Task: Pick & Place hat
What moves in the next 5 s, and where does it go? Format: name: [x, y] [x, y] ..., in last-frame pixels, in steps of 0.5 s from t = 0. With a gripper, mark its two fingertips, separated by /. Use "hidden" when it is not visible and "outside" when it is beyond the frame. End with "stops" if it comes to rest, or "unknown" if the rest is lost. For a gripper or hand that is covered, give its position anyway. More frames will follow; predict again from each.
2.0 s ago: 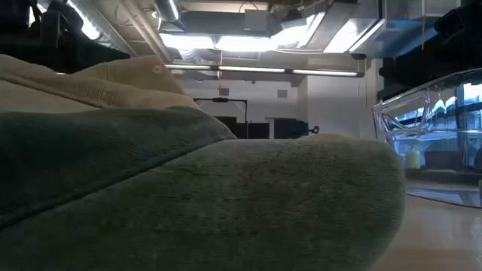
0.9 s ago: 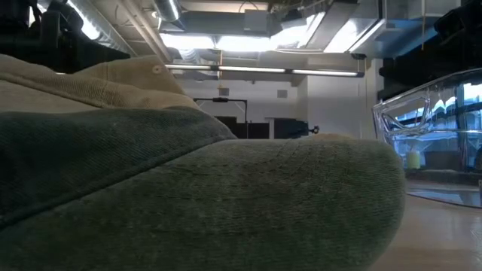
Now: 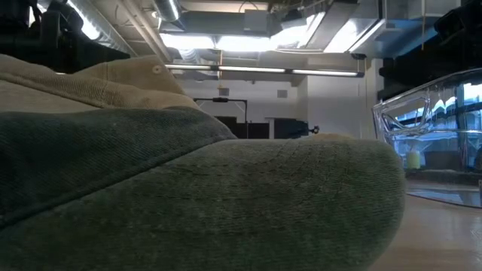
tan baseball cap: [320, 154] [320, 154] [320, 154] [320, 154] [320, 154] [320, 154] [320, 154] [320, 154] hidden [322, 156] [323, 113]
robot's right gripper: [393, 63]/[378, 72] [399, 47]/[382, 69] [384, 21]/[376, 45] [363, 33]/[367, 53] [317, 62]/[326, 79] [291, 73]/[300, 86] [298, 106]/[305, 117] [309, 161]/[315, 166] [312, 182]/[316, 182] [310, 174]/[311, 174] [293, 96]/[294, 97]

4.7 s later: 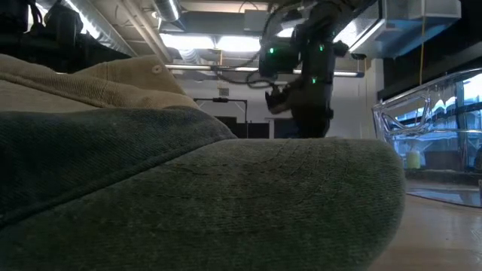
tan baseball cap: [322, 156] [324, 91] [325, 27] [413, 27] [412, 10] [421, 21] [436, 45] [452, 70] [465, 86] [471, 74] [474, 84]
robot's left gripper: [134, 68]/[134, 62] [133, 68]/[134, 62] [130, 73]/[133, 68] [129, 74]/[133, 69] [129, 74]/[133, 69] [129, 74]/[133, 68] [130, 74]/[133, 68] [126, 76]/[130, 71] stops
robot's right gripper: [305, 157]/[306, 157] [297, 68]/[298, 70] outside outside outside outside outside outside outside outside outside

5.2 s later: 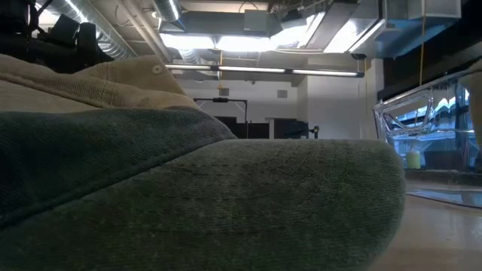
tan baseball cap: [474, 102] [470, 87] [471, 91] [474, 109] [477, 134] [477, 134] [477, 134] hidden hidden hidden hidden
robot's right gripper: outside outside outside outside outside outside/[432, 15] [457, 71]/[435, 81] outside/[475, 134] outside outside [449, 65]/[449, 65]

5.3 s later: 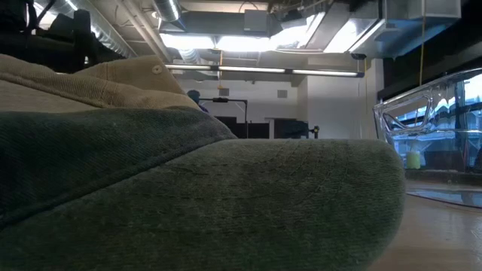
dark green baseball cap: [188, 194] [188, 194] [188, 194] [188, 194] [188, 194] [188, 194] [190, 194] [201, 193] [216, 191] [223, 188] [224, 186]
tan baseball cap: [94, 109] [94, 109] [94, 109] [94, 109] [94, 109] [94, 109] [93, 108] [90, 104] [85, 99] [82, 95] [82, 90]
robot's left gripper: [130, 71]/[133, 63] [133, 67]/[134, 57] [133, 63]/[134, 53] [158, 52]/[160, 48] [189, 107]/[189, 109] [203, 140]/[200, 145] [201, 161]/[197, 167] [202, 159]/[198, 165] [201, 154]/[196, 162] [198, 159]/[194, 167] [197, 168]/[192, 176]
robot's right gripper: [349, 13]/[349, 14] [328, 41]/[326, 46] [332, 43]/[330, 48] [307, 44]/[312, 49] [307, 48]/[313, 53] [307, 48]/[313, 53] [307, 49]/[313, 53] [307, 50]/[313, 54] [310, 55]/[316, 58] stops

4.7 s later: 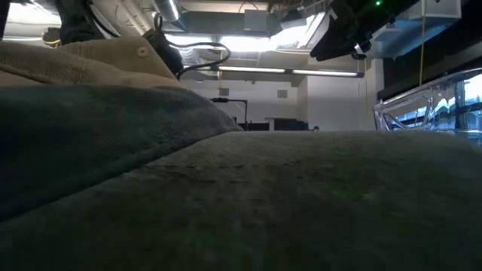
tan baseball cap: hidden hidden [235, 124] [285, 104] [282, 84] [265, 74] [259, 54] [267, 51] [274, 48] [285, 45] [299, 41]
robot's left gripper: [197, 166]/[192, 174] [197, 170]/[193, 177] [222, 145]/[222, 145] [261, 79]/[261, 79] [274, 43]/[274, 43] [274, 24]/[274, 24] outside outside outside outside outside
robot's right gripper: [311, 56]/[317, 59] [311, 56]/[317, 59] [308, 51]/[315, 57] [302, 20]/[303, 33] outside/[299, 6] outside/[288, 4] outside/[273, 20] outside/[262, 16] outside/[280, 7] outside/[281, 1] outside

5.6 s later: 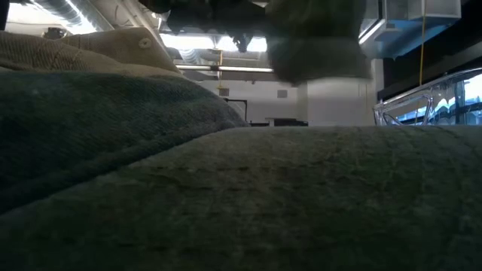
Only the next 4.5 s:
robot's left gripper: [267, 20]/[264, 14] [265, 28]/[262, 21] [278, 19]/[276, 12] [285, 8]/outside outside stops

